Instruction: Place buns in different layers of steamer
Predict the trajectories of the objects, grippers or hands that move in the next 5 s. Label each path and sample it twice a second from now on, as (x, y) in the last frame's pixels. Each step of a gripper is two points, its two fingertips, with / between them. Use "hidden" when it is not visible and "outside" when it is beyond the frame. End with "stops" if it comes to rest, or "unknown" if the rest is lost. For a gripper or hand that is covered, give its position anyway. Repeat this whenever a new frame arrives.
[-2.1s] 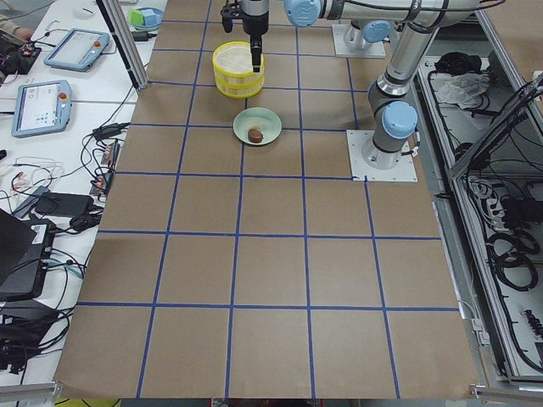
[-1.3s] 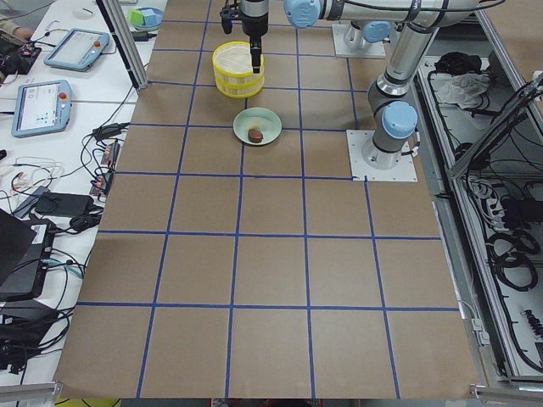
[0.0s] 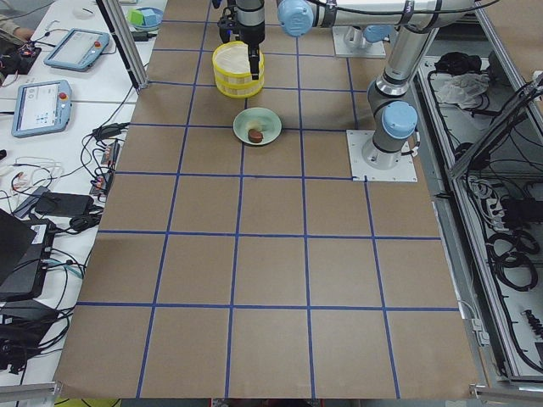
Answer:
white bun: (254, 125) (254, 125) (254, 125) (254, 125) (253, 125) (253, 125) (252, 125) (245, 110) (238, 93) (231, 76) (228, 68)
yellow steamer layer: (238, 64) (237, 64) (236, 59) (245, 35) (260, 11) (267, 6) (274, 2) stops
robot's left gripper: (255, 80)/(255, 62) (244, 102)/(243, 85) (243, 119)/(243, 103) (247, 128)/(247, 114) (249, 129)/(248, 116) (251, 130)/(250, 119) (250, 125)/(250, 124) (243, 118)/(243, 116) (235, 97)/(235, 96) (229, 71)/(229, 71) (228, 58)/(228, 57)
robot's right gripper: (238, 40)/(241, 29) (237, 48)/(240, 39) (240, 46)/(240, 45) (248, 21)/(248, 20) outside outside outside outside outside stops

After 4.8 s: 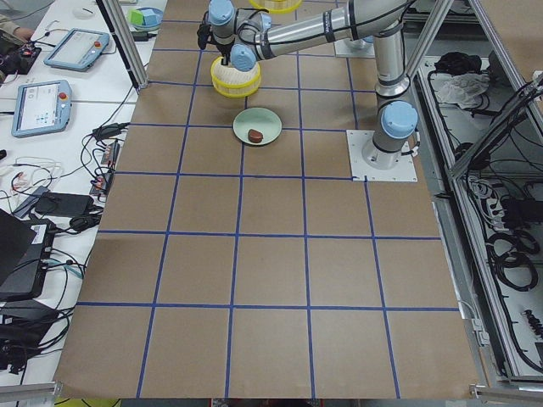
brown bun: (255, 136) (255, 136) (255, 136) (255, 136) (255, 136) (255, 136) (255, 136) (256, 135) (257, 135) (250, 126) (242, 115)
yellow steamer layer: (276, 1) (275, 1) (275, 1) (265, 6) (244, 17) (233, 46) (231, 57) (233, 60) stops
robot's left gripper: (228, 62)/(228, 61) (230, 56)/(230, 55) (230, 60)/(230, 49) (222, 80)/(224, 61) (224, 106)/(230, 91) (241, 126)/(249, 111) (248, 135)/(257, 120) (251, 138)/(260, 122) (253, 139)/(259, 126) (251, 132)/(252, 129) (240, 119)/(241, 117)
robot's right gripper: outside outside outside outside outside (237, 31)/(237, 30) (234, 42)/(234, 41) (236, 46)/(237, 44) (239, 46)/(239, 45) stops

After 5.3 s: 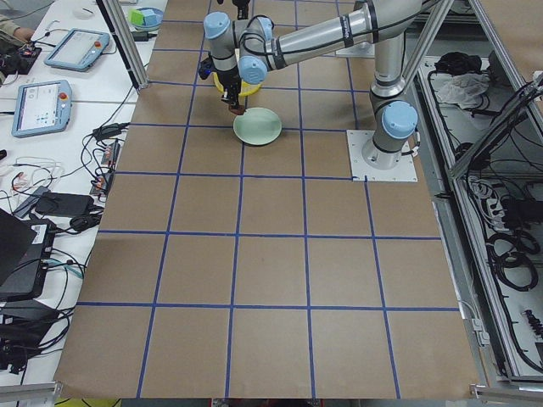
brown bun: (237, 109) (235, 82) (234, 55) (231, 49) stops
robot's left gripper: (236, 108)/(236, 107) (232, 81)/(232, 79) (233, 53)/(233, 51) (232, 47)/(232, 45) (228, 52)/(230, 43) (228, 58)/(231, 38) (224, 76)/(228, 59) (236, 82)/(240, 66) (258, 71)/(260, 55) (263, 64)/(264, 47) (264, 65)/(265, 48)
robot's right gripper: (246, 32)/(247, 23) outside outside outside stops

